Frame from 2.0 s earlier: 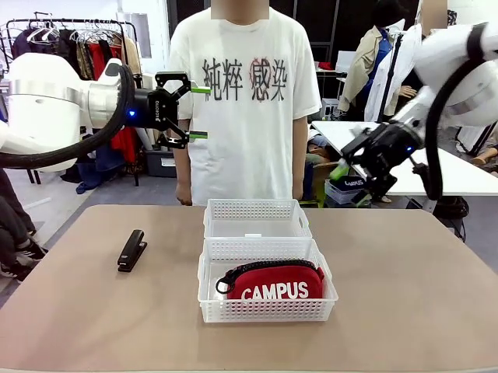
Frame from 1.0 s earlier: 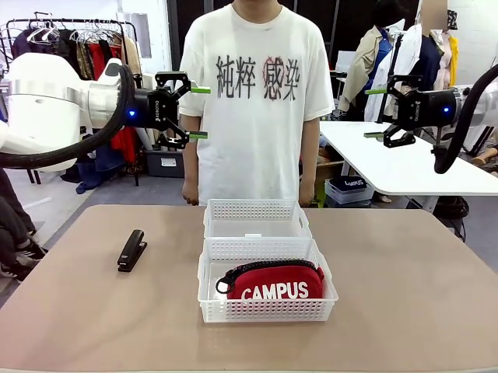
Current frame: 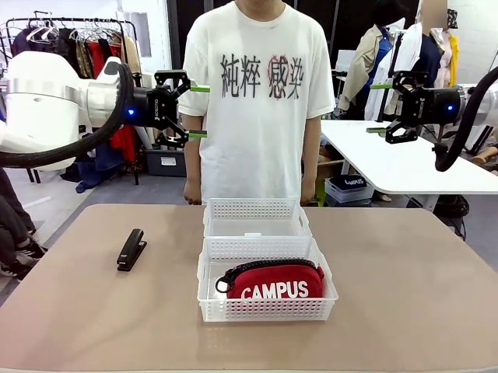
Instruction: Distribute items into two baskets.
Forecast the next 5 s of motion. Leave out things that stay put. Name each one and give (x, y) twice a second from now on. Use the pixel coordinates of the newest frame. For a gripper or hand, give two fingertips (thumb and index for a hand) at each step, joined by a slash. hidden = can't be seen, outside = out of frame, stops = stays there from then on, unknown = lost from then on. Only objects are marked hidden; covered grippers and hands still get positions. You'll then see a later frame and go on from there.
hand on the left: (200, 202)/(196, 204) (199, 203)/(195, 204) (197, 197)/(194, 200) (179, 187)/(170, 198) (154, 189)/(136, 212) (156, 195)/(140, 220) (160, 193)/(143, 217) (163, 193)/(146, 217) stops
hand on the right: (302, 201)/(304, 204) (301, 202)/(304, 205) (300, 203)/(303, 206) (296, 201)/(299, 204) (289, 195)/(291, 199) (288, 193)/(290, 197) (295, 196)/(297, 199) (302, 200)/(304, 203) stops
robot's left gripper: (209, 92)/(207, 132) (209, 92)/(207, 132) (209, 92)/(207, 132) (209, 92)/(207, 132) (209, 92)/(207, 132) (209, 92)/(207, 132) (206, 108)/(198, 145) (178, 143)/(153, 167) (164, 179)/(131, 187) (153, 201)/(118, 202) (155, 205)/(120, 207)

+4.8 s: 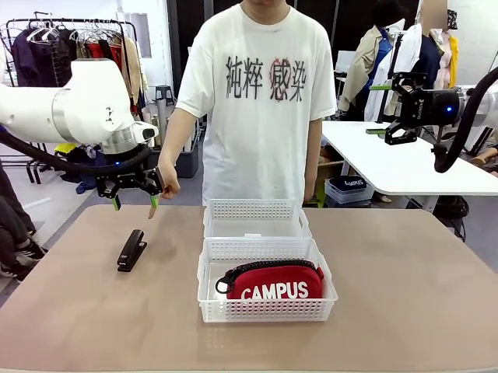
black stapler: (132, 250) (132, 250) (132, 250) (132, 250) (132, 250) (132, 250) (127, 249) (121, 245) (108, 207) (105, 177) (103, 149)
hand on the left: (167, 194)/(149, 218) (165, 194)/(148, 220) (166, 197)/(149, 222) (167, 198)/(151, 222) (168, 199)/(153, 222) (169, 199)/(154, 224) (170, 197)/(155, 223) (170, 195)/(154, 221) (169, 191)/(153, 215) (183, 195)/(171, 210) (200, 201)/(194, 205)
robot's left gripper: (154, 206)/(119, 208) (155, 204)/(120, 206) (142, 220)/(106, 220) (142, 241)/(108, 240) (145, 246)/(112, 244) (142, 245)/(122, 245) (136, 247)/(125, 246) (128, 240)/(117, 240) (116, 204)/(103, 204) (102, 161)/(88, 162) (110, 143)/(96, 144)

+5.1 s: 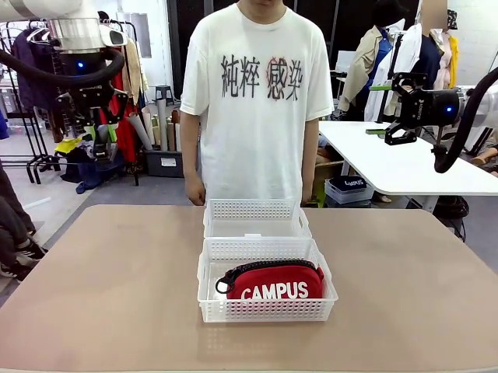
black stapler: (103, 143) (101, 135) (101, 133) (102, 134) (102, 134) (102, 134) (110, 132) (132, 127) (165, 120) (188, 117) (193, 126)
hand on the left: (203, 202)/(198, 204) (201, 202)/(197, 204) (200, 195)/(196, 199) (206, 187)/(204, 196) (215, 180)/(219, 198) (220, 178)/(228, 200) (226, 180)/(234, 202) (230, 181)/(237, 203) stops
hand on the right: (302, 200)/(304, 203) (300, 200)/(302, 203) (299, 199)/(301, 202) (294, 194)/(296, 198) (286, 188)/(287, 193) (284, 187)/(285, 192) (288, 193)/(289, 196) (293, 194)/(294, 198) stops
robot's left gripper: (112, 141)/(98, 142) (112, 132)/(98, 133) (112, 131)/(98, 132) (112, 131)/(98, 133) (112, 131)/(98, 133) (112, 131)/(98, 133) (111, 135)/(97, 135) (145, 124)/(135, 120) (175, 117)/(169, 113) (198, 115)/(193, 109) (197, 117)/(192, 112)

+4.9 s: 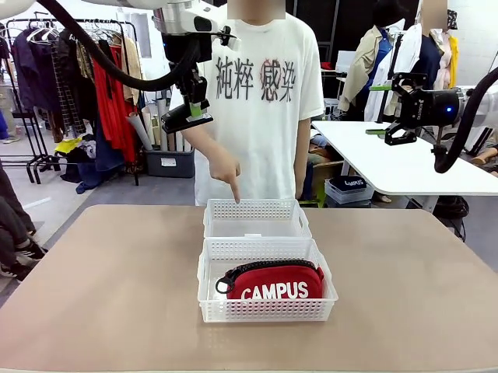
black stapler: (186, 117) (219, 159) (243, 167) (256, 190) (258, 197) (258, 203) (256, 215) (253, 221) (249, 226) stops
robot's left gripper: (196, 115)/(191, 110) (227, 156)/(225, 151) (248, 167)/(248, 161) (262, 189)/(262, 184) (265, 197)/(265, 192) (264, 203)/(264, 198) (262, 218)/(262, 212) (254, 229)/(254, 223) (254, 229)/(253, 224) (254, 232)/(253, 219) (253, 230)/(251, 215)

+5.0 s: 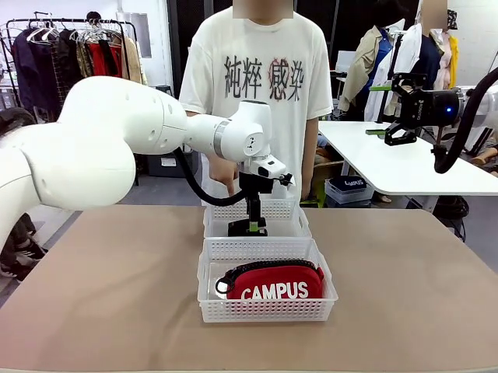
hand on the left: (228, 181)/(233, 200) (227, 179)/(232, 198) (226, 176)/(230, 194) (214, 170)/(212, 180) (199, 197)/(195, 201) (201, 201)/(197, 204) stops
robot's left gripper: (253, 230)/(251, 215) (253, 225)/(250, 210) (253, 228)/(250, 212) (253, 227)/(250, 212) (250, 202)/(242, 193) (244, 165)/(229, 167) (221, 152)/(208, 156) (225, 153)/(212, 157) (215, 137)/(202, 155) (174, 96)/(169, 129) (153, 80)/(155, 118)

